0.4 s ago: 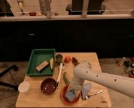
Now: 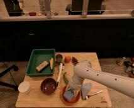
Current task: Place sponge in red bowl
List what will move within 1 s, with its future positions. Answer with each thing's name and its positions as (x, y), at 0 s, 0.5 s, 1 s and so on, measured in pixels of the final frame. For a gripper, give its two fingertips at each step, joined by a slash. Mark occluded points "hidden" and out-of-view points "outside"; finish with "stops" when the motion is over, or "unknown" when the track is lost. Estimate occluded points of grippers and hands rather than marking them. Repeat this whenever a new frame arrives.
robot's right gripper: (71, 94)/(69, 93) (72, 96)/(66, 92) (77, 98)/(64, 89)

